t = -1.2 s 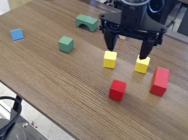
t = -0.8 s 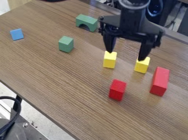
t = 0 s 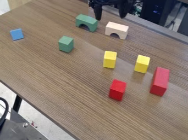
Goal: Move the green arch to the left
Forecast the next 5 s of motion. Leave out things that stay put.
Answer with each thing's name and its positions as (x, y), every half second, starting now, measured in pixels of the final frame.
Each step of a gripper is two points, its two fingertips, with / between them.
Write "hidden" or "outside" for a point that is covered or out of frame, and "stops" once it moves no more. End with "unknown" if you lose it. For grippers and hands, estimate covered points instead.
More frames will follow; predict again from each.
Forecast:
green arch block: (87, 23) (87, 23) (87, 23) (87, 23) (86, 23) (92, 17) (112, 7) (144, 16) (176, 38) (187, 63) (183, 71)
black robot gripper: (99, 20)/(122, 18) (102, 16)/(117, 8) (88, 20)/(100, 12) (82, 26)/(93, 18) (82, 28)/(90, 20) (89, 21)/(96, 15) (108, 12)/(116, 6) (137, 20)/(151, 17) (164, 39)/(187, 39) (180, 65)/(187, 67) (174, 71)/(187, 74)

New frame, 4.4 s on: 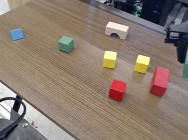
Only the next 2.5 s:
green arch block: (187, 62) (183, 69) (179, 76) (179, 80) (181, 82) (182, 84)
black robot gripper: (182, 63)/(187, 65) (175, 70)/(187, 73) (169, 76)/(187, 80) (169, 80)/(187, 84) (172, 81)/(187, 86) (174, 81)/(187, 87)

